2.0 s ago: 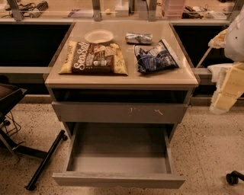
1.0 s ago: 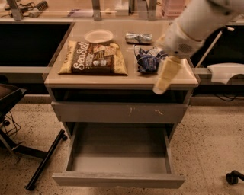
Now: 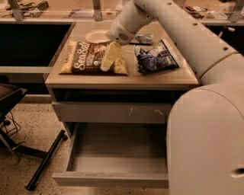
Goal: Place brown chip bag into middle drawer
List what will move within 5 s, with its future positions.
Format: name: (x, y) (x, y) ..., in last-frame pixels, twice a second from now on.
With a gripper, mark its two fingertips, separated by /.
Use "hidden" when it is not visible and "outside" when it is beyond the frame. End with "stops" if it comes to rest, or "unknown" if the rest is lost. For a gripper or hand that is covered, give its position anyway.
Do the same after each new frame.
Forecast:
brown chip bag: (94, 58) (94, 58) (94, 58) (94, 58) (94, 58) (98, 57) (111, 59) (125, 63) (140, 62) (156, 60) (164, 79)
robot gripper: (104, 69)/(106, 36) (106, 71)/(108, 40) (108, 72)/(110, 44) (109, 72)/(110, 48) (109, 69)/(111, 54) (113, 66)/(114, 60) (126, 59)/(127, 56) (141, 62)/(142, 59) (158, 61)/(160, 58) (176, 60)/(178, 58) (185, 82)/(186, 80)

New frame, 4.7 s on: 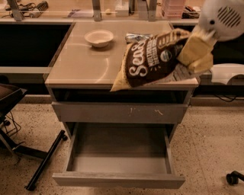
brown chip bag: (161, 59) (165, 89) (170, 119) (167, 141) (148, 145) (129, 150) (124, 154) (127, 154) (135, 149) (133, 147) (132, 146)
robot gripper: (182, 60)/(184, 58) (186, 93)/(187, 91) (189, 127)/(190, 124) (185, 150)/(185, 148) (163, 155)/(164, 152) (141, 160)/(142, 157) (134, 164)/(134, 161) (136, 163)/(136, 160) (142, 156)/(142, 153) (140, 154)/(140, 151) (137, 152)/(137, 149)

